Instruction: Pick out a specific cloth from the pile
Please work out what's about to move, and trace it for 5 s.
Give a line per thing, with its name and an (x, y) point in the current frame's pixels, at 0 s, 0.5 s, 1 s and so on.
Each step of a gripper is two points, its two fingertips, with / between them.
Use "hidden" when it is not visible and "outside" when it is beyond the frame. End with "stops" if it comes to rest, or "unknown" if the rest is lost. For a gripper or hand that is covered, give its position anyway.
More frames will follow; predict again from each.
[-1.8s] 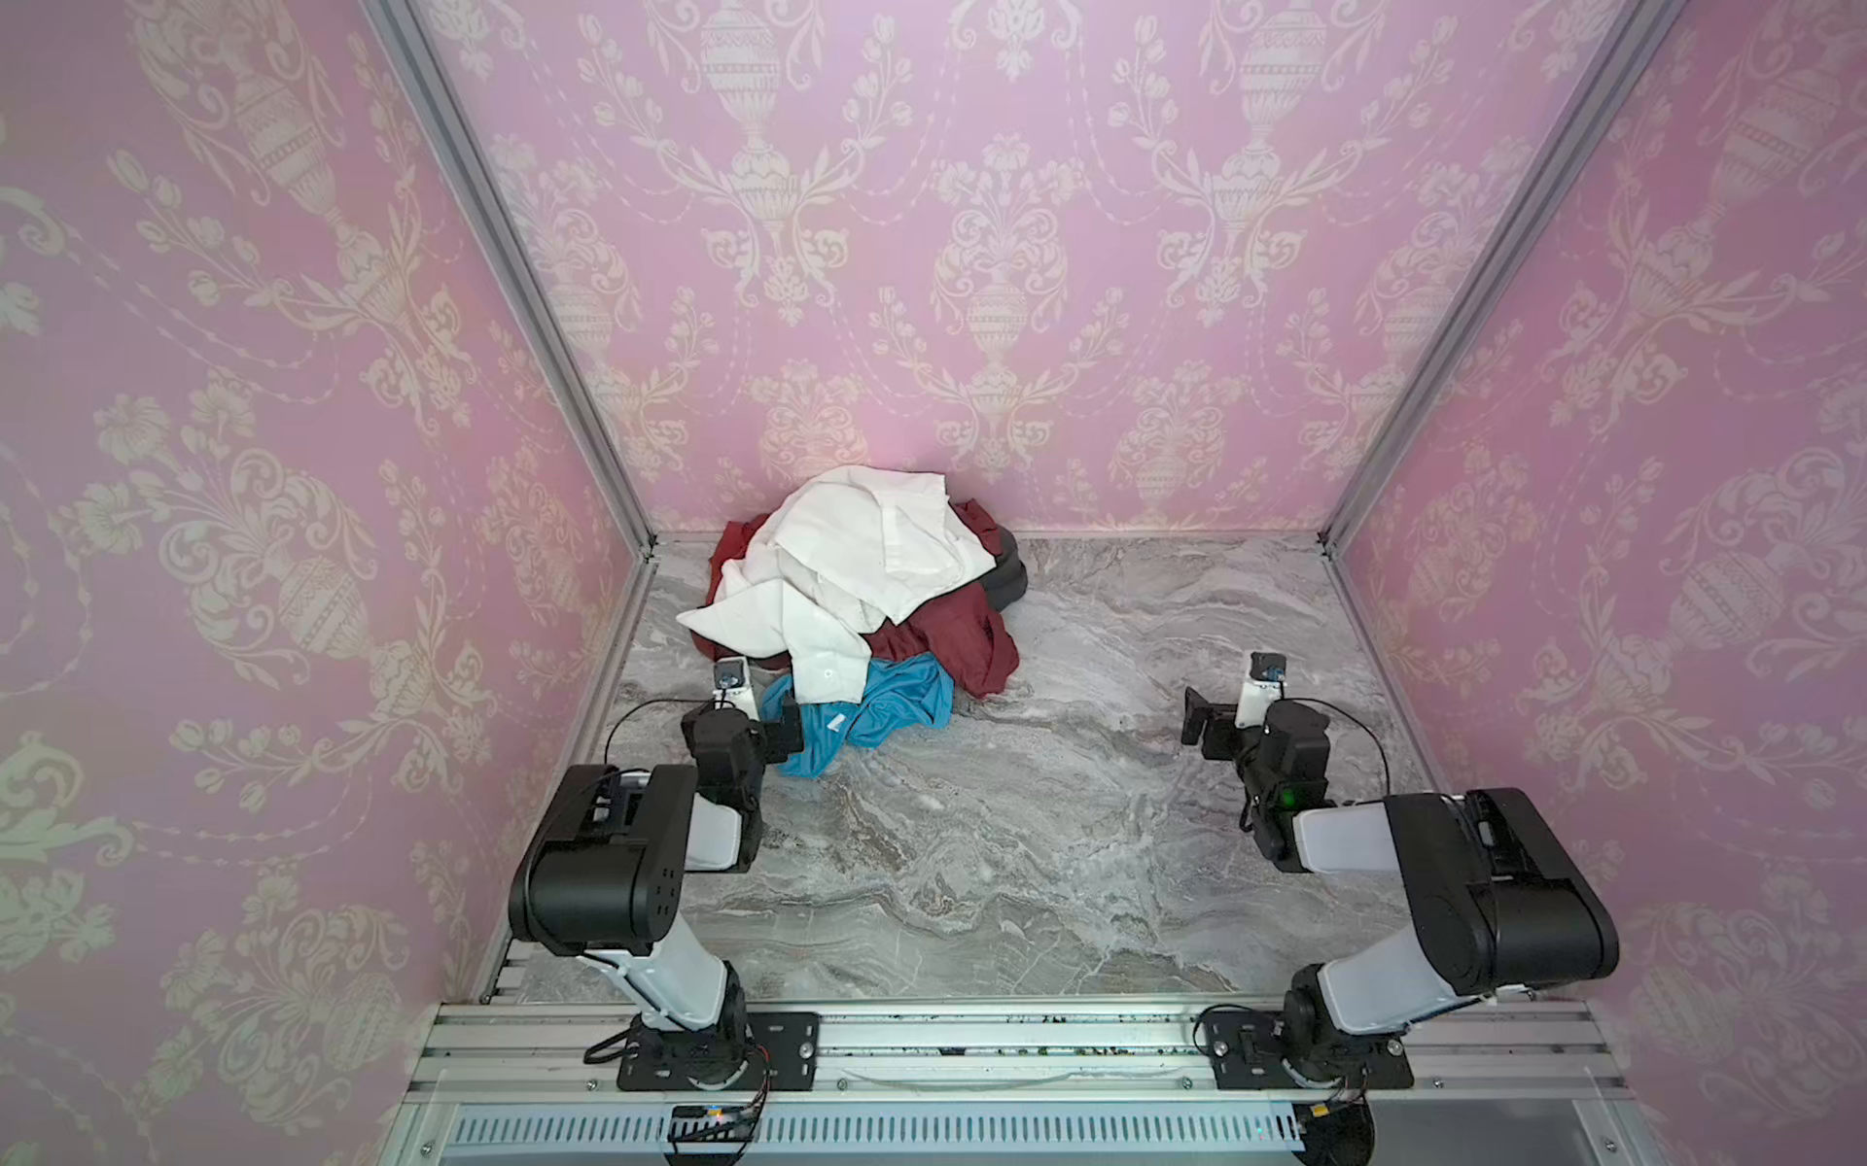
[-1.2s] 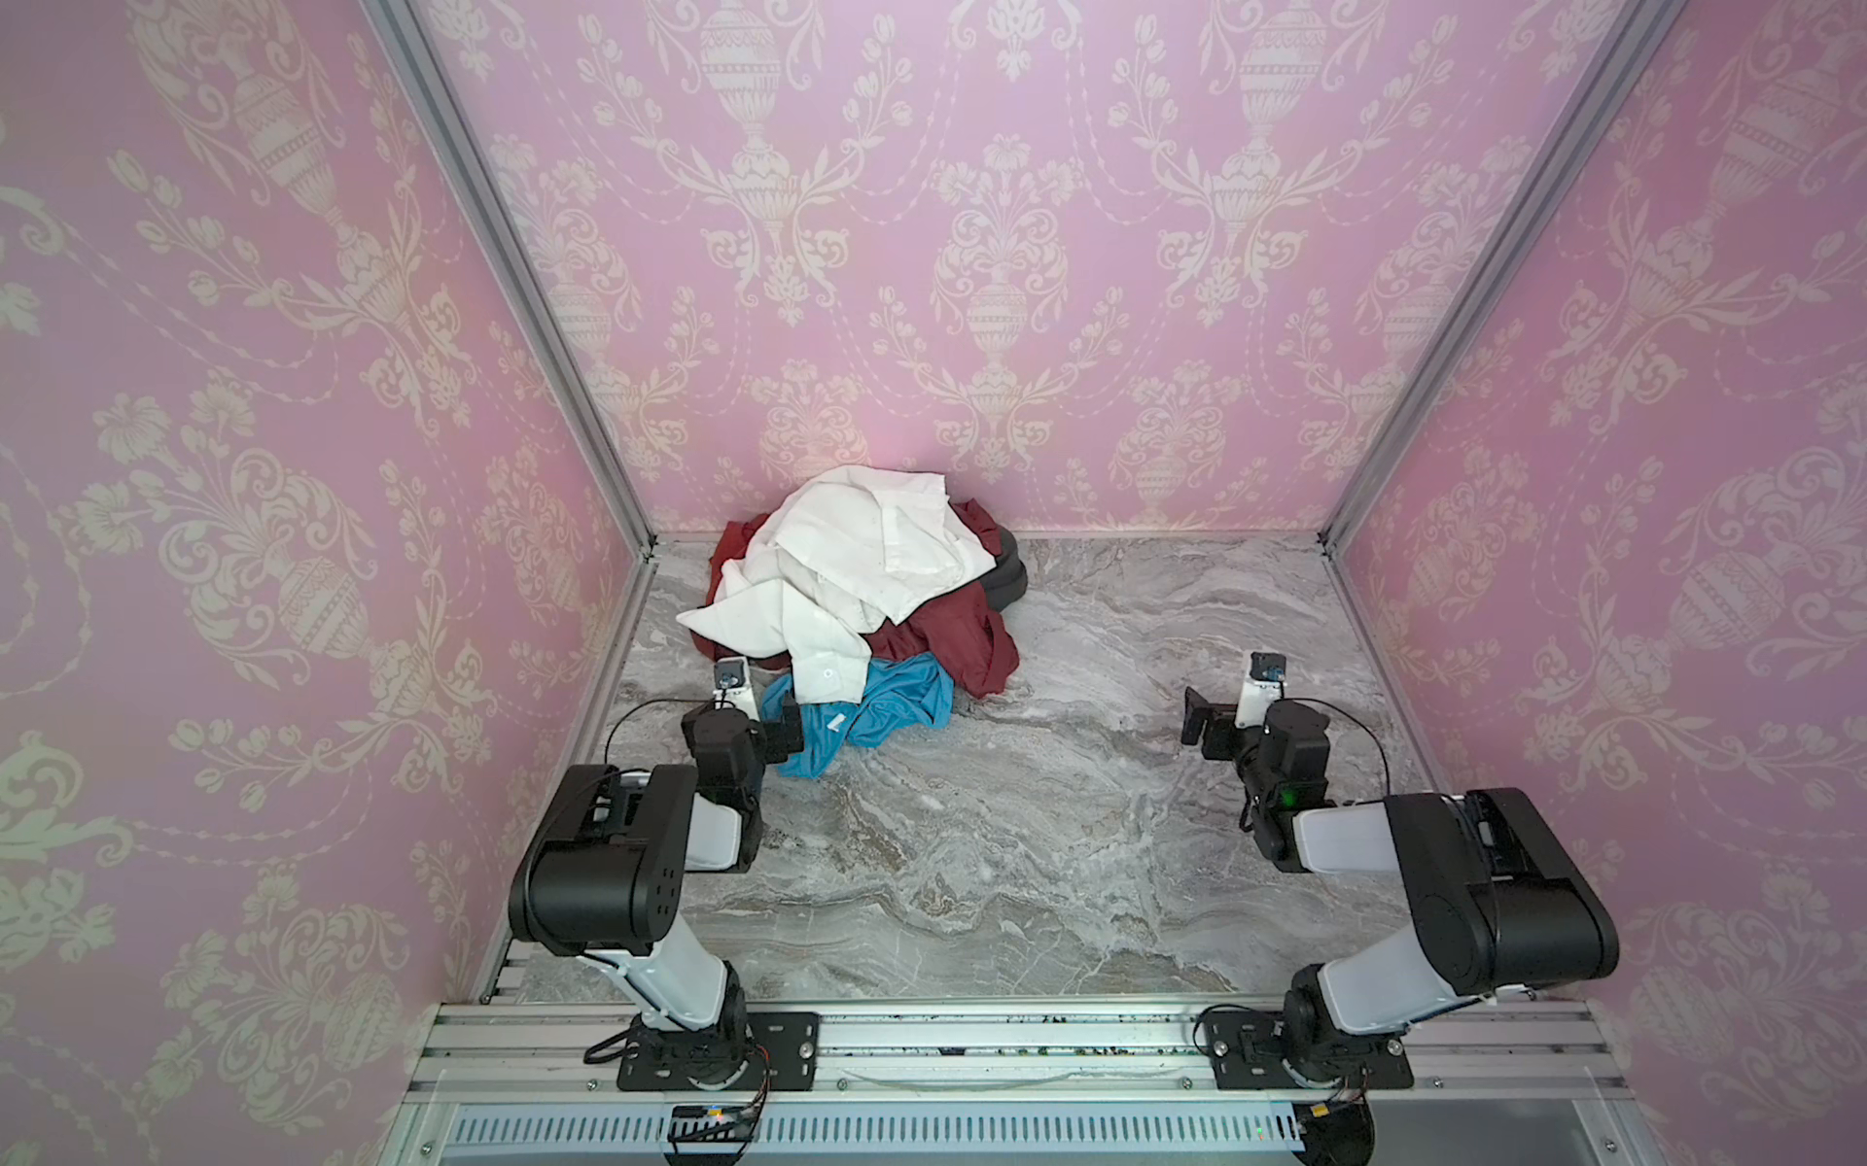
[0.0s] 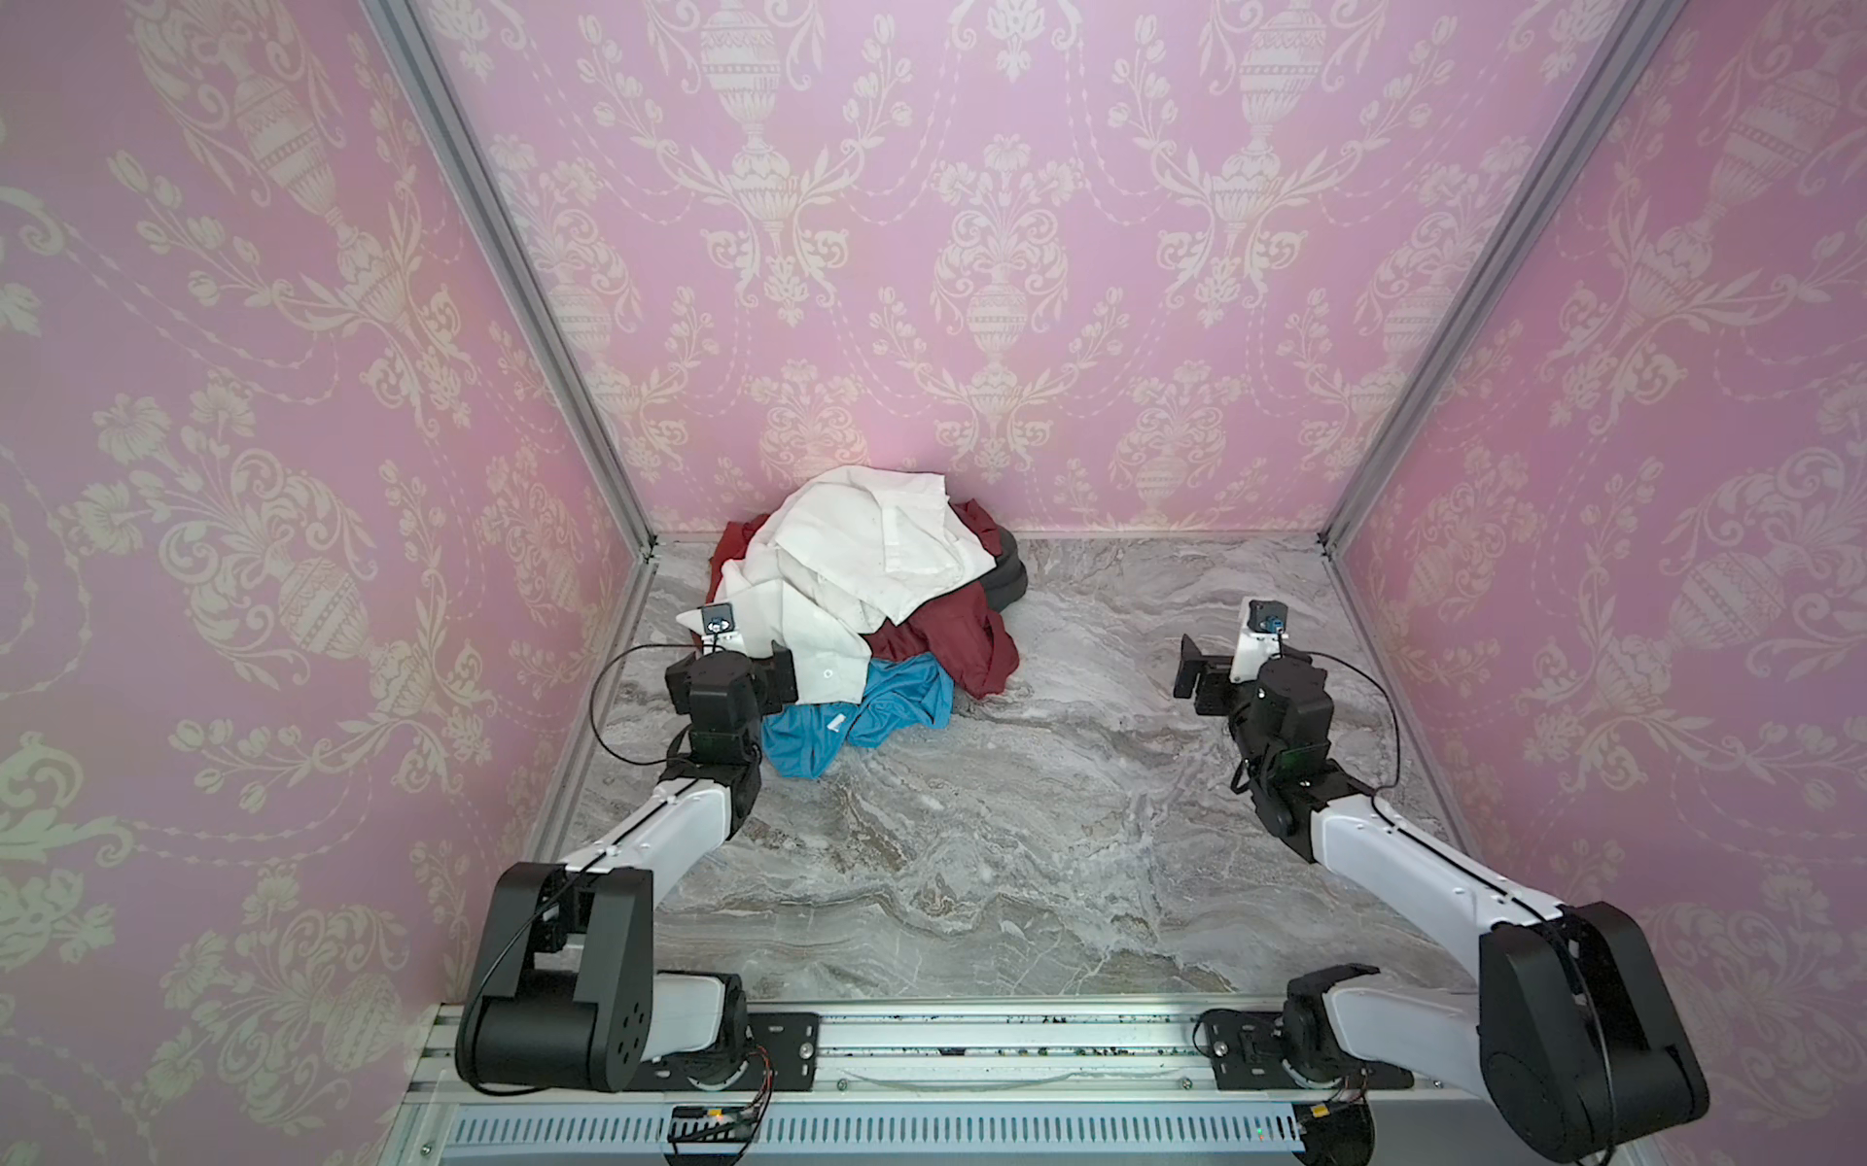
blue cloth: (855, 705) (855, 705) (855, 705) (855, 705) (855, 699) (857, 676) (886, 623) (924, 583) (989, 579) (1138, 614) (1234, 742)
left gripper: (785, 647)/(689, 656) (799, 654)/(767, 685) (816, 672)/(824, 714) (831, 690)/(844, 728) (834, 667)/(848, 704) (828, 620)/(839, 649) (830, 590)/(839, 616) (876, 606)/(882, 639) (972, 583)/(973, 626) (1115, 588)/(1109, 635) (1200, 686)/(1184, 726)
right gripper: (1184, 635)/(1278, 647) (1035, 681)/(1108, 667) (914, 719)/(966, 688) (859, 735)/(893, 703) (854, 711)/(874, 686) (868, 622)/(887, 608) (884, 517)/(899, 506) (914, 454)/(926, 443) (1006, 463)/(1018, 451) (1165, 514)/(1178, 502) (1240, 662)/(1257, 646)

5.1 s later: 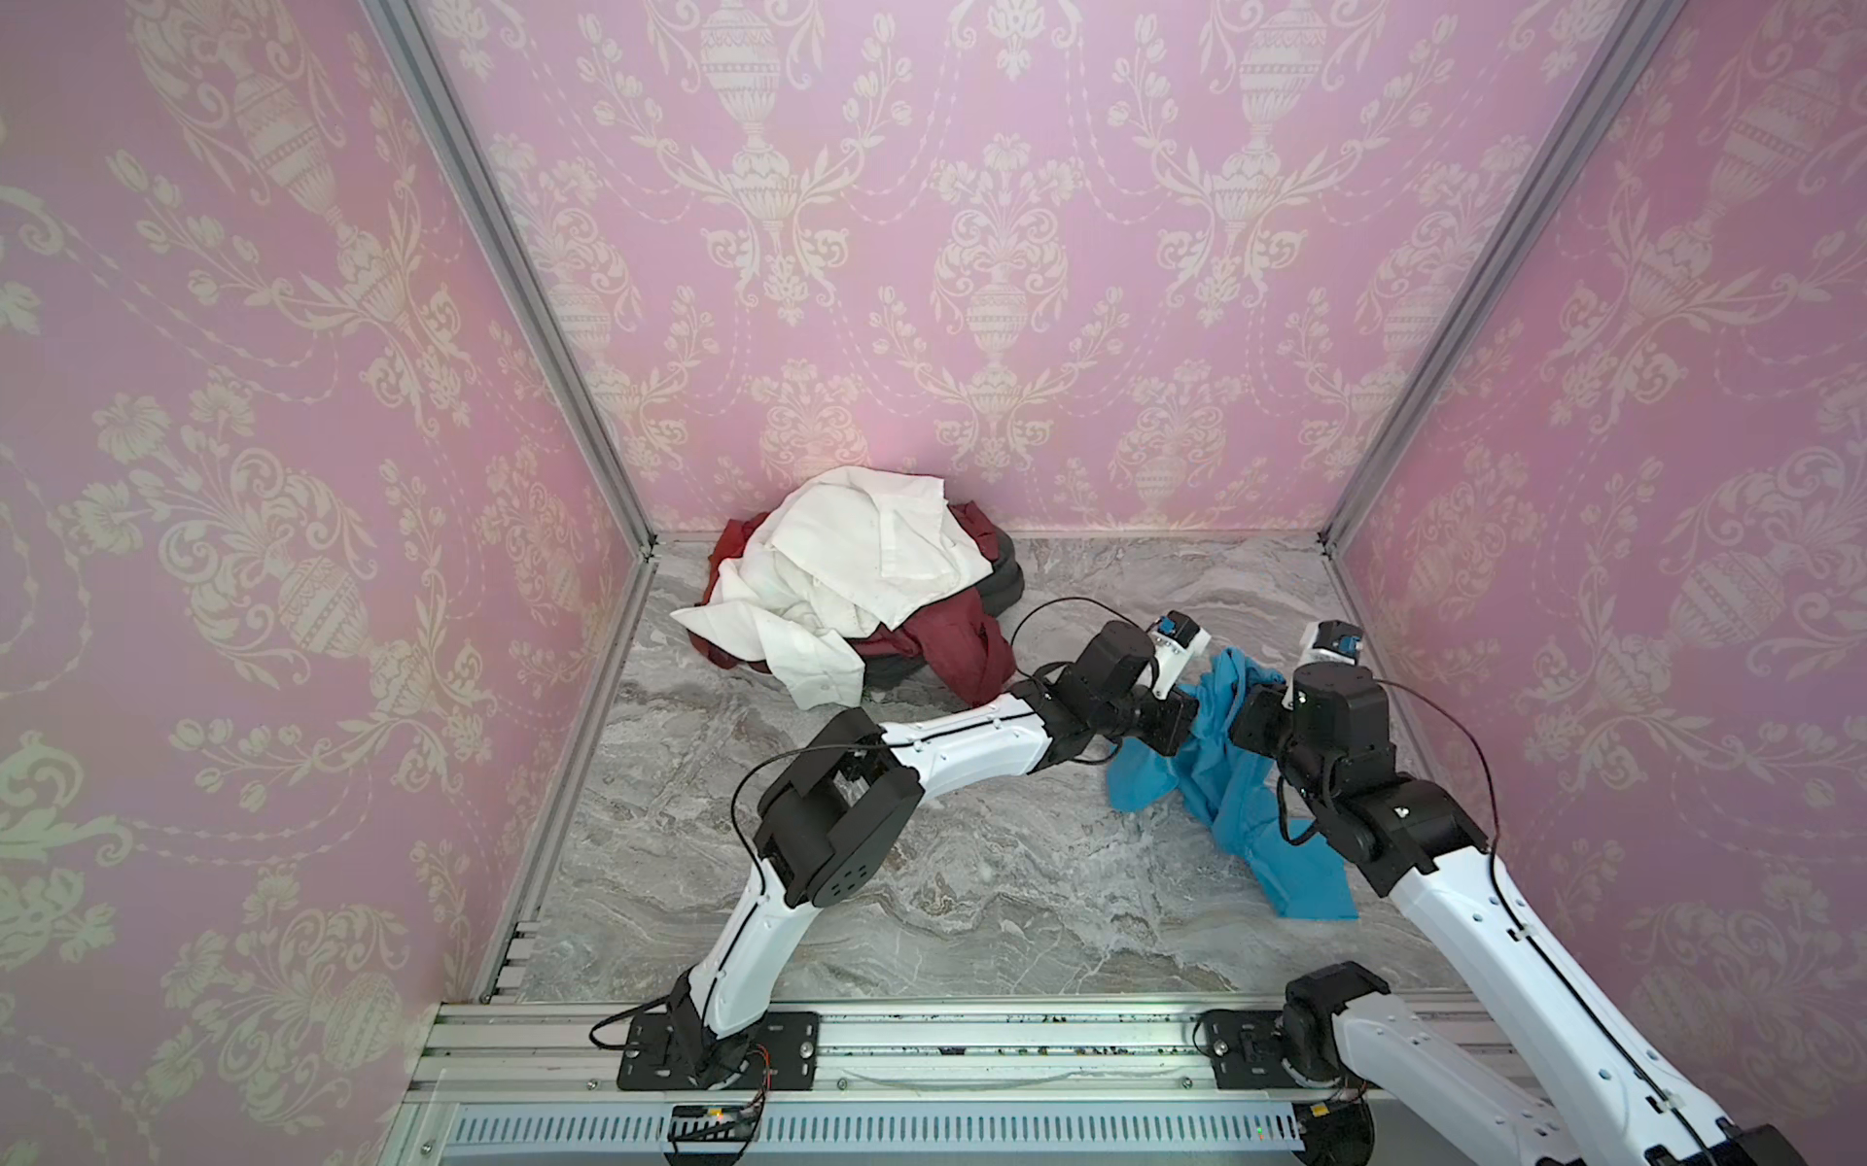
blue cloth: (1237, 778) (1228, 810) (1219, 835) (1216, 851) (1207, 841) (1203, 840) (1202, 840) (1200, 840) (1198, 839) (1235, 824) (1288, 812)
left gripper: (1202, 708)/(1184, 746) (1179, 768)/(1164, 804) (1174, 792)/(1168, 829) (1155, 813)/(1139, 845) (1143, 806)/(1121, 840) (1124, 816)/(1096, 853) (1123, 821)/(1093, 859) (1049, 797)/(1028, 839) (1006, 777)/(989, 823) (1000, 753)/(988, 797) (994, 730)/(980, 771)
right gripper: (1237, 705)/(1254, 688) (1230, 772)/(1252, 750) (1215, 771)/(1256, 745) (1193, 754)/(1234, 731) (1191, 735)/(1232, 715) (1181, 739)/(1222, 718) (1174, 743)/(1215, 725) (1130, 776)/(1157, 790) (1086, 807)/(1104, 846) (1150, 799)/(1167, 811) (1206, 751)/(1223, 769)

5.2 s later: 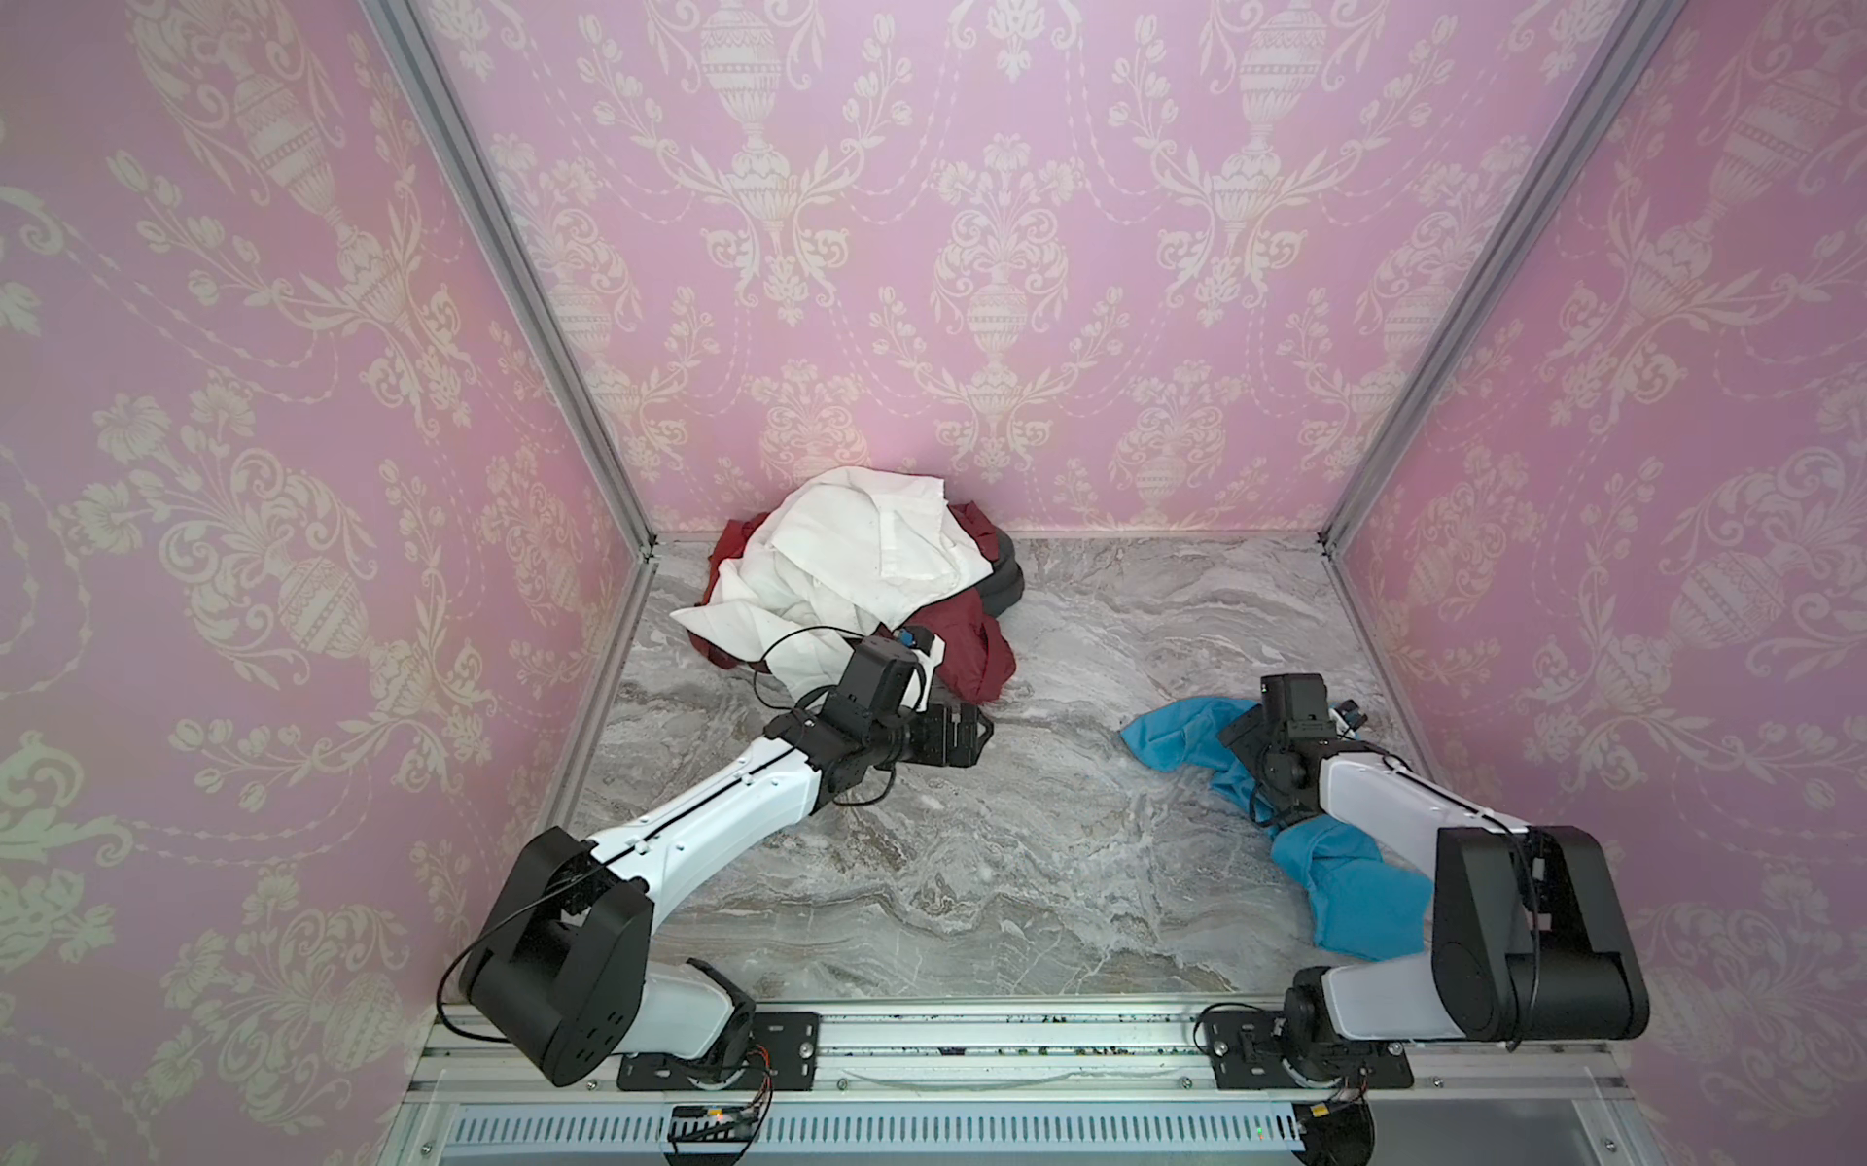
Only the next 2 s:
left gripper: (992, 720)/(977, 761) (899, 704)/(846, 728) (806, 687)/(715, 695) (787, 713)/(697, 720) (785, 706)/(697, 717)
right gripper: (1228, 732)/(1246, 752) (1219, 711)/(1268, 730) (1209, 691)/(1289, 708) (1193, 709)/(1278, 718) (1193, 696)/(1278, 710)

